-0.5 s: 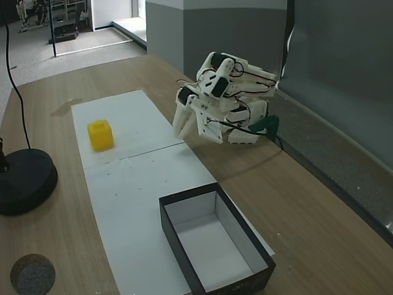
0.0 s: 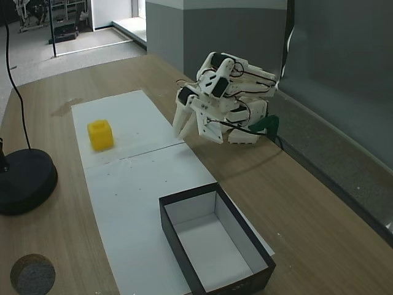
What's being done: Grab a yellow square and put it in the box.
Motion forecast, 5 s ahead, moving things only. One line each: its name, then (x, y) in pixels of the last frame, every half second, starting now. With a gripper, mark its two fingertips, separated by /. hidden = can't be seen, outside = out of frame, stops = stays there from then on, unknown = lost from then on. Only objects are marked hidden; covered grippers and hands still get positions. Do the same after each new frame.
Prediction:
yellow cube: (101, 135) (101, 135) (101, 135) (101, 135) (101, 135) (101, 135) (101, 135) (100, 133) (98, 128) (159, 140) (220, 152)
gripper: (178, 137)/(177, 137) (178, 137)/(177, 137) (178, 137)/(177, 137) (171, 131)/(170, 131) (144, 91)/(132, 74) (118, 105)/(95, 100) (108, 123)/(83, 124) (110, 132)/(93, 134) (104, 128)/(93, 128) (217, 128)/(216, 131) (221, 155)/(221, 155)

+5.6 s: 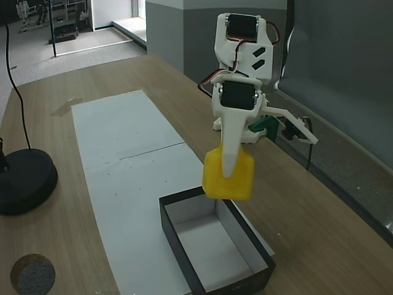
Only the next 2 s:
yellow cube: (228, 173) (225, 250) (221, 254) stops
gripper: (229, 174)/(228, 176) (228, 174)/(227, 177) (188, 60)/(188, 60) (180, 45)/(180, 45) (161, 84)/(161, 84)

